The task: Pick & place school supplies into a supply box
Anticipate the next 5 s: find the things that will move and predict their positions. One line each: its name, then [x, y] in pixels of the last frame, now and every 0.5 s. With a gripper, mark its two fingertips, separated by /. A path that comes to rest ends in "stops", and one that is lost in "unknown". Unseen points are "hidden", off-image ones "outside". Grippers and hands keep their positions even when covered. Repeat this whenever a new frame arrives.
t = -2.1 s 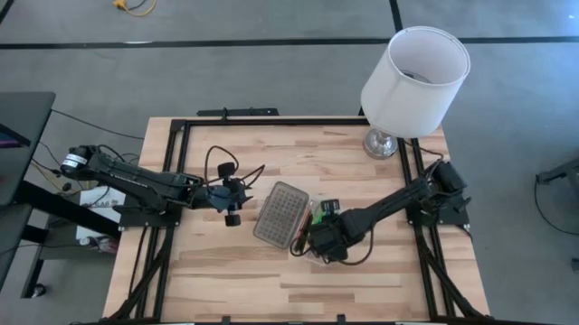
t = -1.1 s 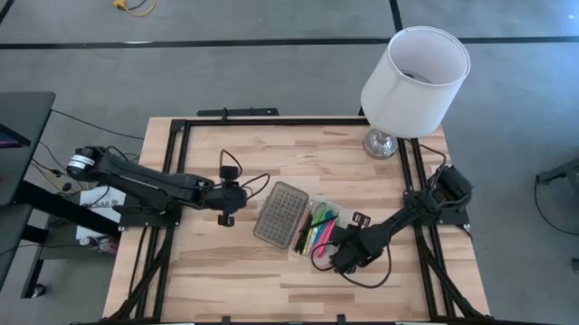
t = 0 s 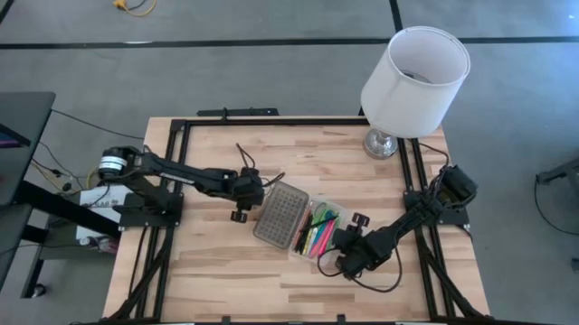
robot's left gripper: [257, 196]/[256, 202] [263, 201]/[261, 206] [267, 202]/[265, 208] [268, 202]/[267, 208] [276, 205]/[274, 211] [282, 207]/[280, 213] [287, 212]/[285, 218] [286, 214]/[284, 220] [285, 214]/[283, 220] [281, 219]/[279, 225] [281, 218]/[280, 224]
robot's right gripper: [341, 238]/[343, 231] [339, 237]/[341, 230] [338, 236]/[340, 230] [337, 235]/[340, 229] [335, 235]/[337, 229] [327, 232]/[329, 226] [314, 221]/[316, 215] [325, 219]/[327, 213] [305, 226]/[306, 218] stops

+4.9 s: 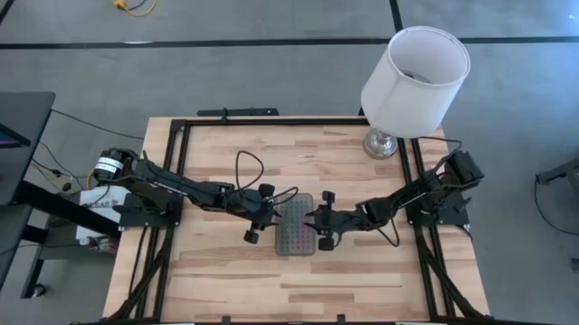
robot's left gripper: [281, 218]/[280, 224] [283, 217]/[281, 223] [266, 193]/[266, 200] [236, 184]/[237, 192] [232, 173]/[232, 181] [228, 175]/[229, 182] [225, 178]/[226, 184] [225, 183]/[226, 190] stops
robot's right gripper: [305, 224]/[306, 217] [304, 227]/[304, 219] [309, 217]/[309, 208] [330, 199]/[329, 191] [338, 184]/[337, 175] [351, 178]/[351, 171] [353, 186]/[353, 178] [354, 194]/[354, 186] [360, 196]/[360, 188] stops

